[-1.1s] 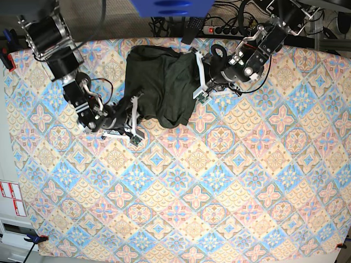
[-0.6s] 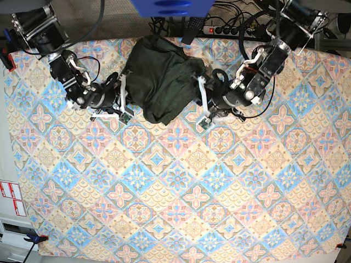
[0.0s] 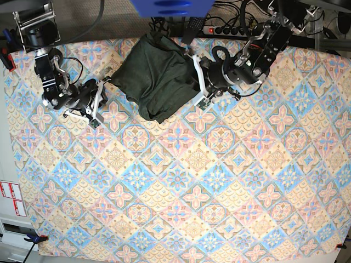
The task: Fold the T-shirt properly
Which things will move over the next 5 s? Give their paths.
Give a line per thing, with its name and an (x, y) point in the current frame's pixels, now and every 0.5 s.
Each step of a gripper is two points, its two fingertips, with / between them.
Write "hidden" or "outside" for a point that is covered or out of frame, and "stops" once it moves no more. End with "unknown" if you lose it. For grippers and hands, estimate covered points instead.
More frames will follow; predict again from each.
dark green T-shirt: (157, 77) (155, 77) (160, 82) (164, 86) (165, 88) (161, 90) (159, 91) (159, 91) (159, 91) (159, 92) (142, 104)
robot's left gripper: (193, 81)/(188, 76) (184, 65)/(179, 61) (198, 94)/(193, 90) (213, 116)/(207, 112) (215, 92)/(209, 88) (188, 116)/(182, 112) (203, 122)/(197, 118) (261, 109)/(254, 108) (261, 103)/(255, 101) (258, 103)/(251, 102) (257, 103)/(251, 101)
robot's right gripper: (100, 92)/(97, 94) (110, 104)/(107, 107) (112, 102)/(108, 104) (120, 87)/(117, 90) (124, 77)/(121, 80) (123, 64)/(120, 67) (118, 75)/(114, 79) (159, 77)/(159, 77) (178, 73)/(178, 74) (186, 69)/(185, 69) (157, 87)/(157, 87)

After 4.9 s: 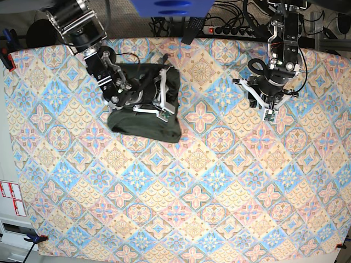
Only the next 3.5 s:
dark green T-shirt: (145, 102) (121, 115) (112, 117) (103, 119) (94, 121) stops
robot's left gripper: (257, 103)/(251, 101) (257, 103)/(251, 101) (257, 103)/(250, 101) (251, 108)/(244, 106) (264, 70)/(257, 69) (279, 30)/(273, 29) (269, 13)/(262, 12) (253, 1)/outside
robot's right gripper: (160, 86)/(160, 86) (130, 97)/(130, 97) (111, 107)/(110, 107) (116, 106)/(115, 106) (74, 61)/(73, 61) (76, 15)/(75, 15) outside outside

